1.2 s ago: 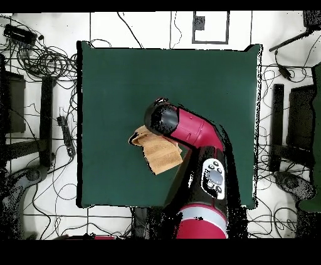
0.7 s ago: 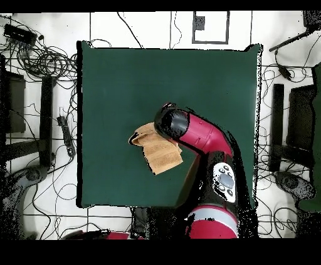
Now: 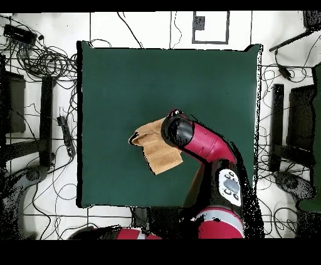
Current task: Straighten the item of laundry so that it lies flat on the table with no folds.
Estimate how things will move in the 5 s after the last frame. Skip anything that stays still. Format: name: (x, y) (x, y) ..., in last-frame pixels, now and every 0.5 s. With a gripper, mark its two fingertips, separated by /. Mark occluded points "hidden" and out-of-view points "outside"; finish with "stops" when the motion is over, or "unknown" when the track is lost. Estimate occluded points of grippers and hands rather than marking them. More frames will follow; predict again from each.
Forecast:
gripper: (179, 116)/(185, 124) (168, 119)/(175, 127) (163, 121)/(169, 129) (172, 127)/(178, 135) (172, 129)/(178, 136) (171, 131)/(177, 138) (166, 129)/(172, 137) (165, 125)/(171, 133) (170, 129)/(176, 137) (156, 129)/(162, 138) (148, 129)/(153, 138)

